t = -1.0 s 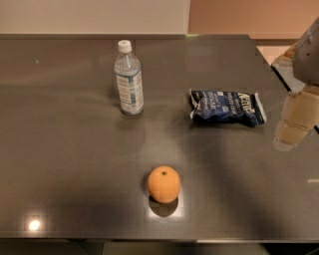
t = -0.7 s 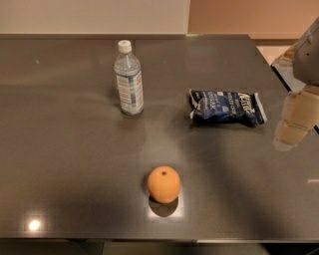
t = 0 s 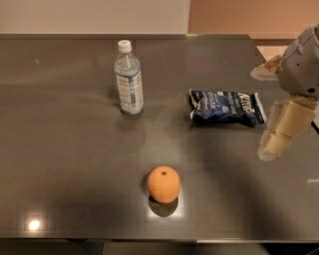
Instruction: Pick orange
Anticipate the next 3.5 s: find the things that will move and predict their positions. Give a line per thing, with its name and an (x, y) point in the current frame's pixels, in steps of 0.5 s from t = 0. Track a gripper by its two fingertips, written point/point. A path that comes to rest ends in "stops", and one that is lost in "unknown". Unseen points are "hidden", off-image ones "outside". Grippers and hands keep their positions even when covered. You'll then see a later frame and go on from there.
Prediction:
orange: (164, 185) (164, 185) (164, 185) (164, 185) (164, 185) (167, 174) (169, 163) (171, 155)
robot gripper: (252, 74)/(265, 157) (221, 92)/(239, 179) (192, 112)/(211, 202) (176, 127)/(194, 216) (165, 143)/(180, 222) (165, 141)/(177, 203) (165, 139)/(175, 185) (165, 137)/(173, 172)

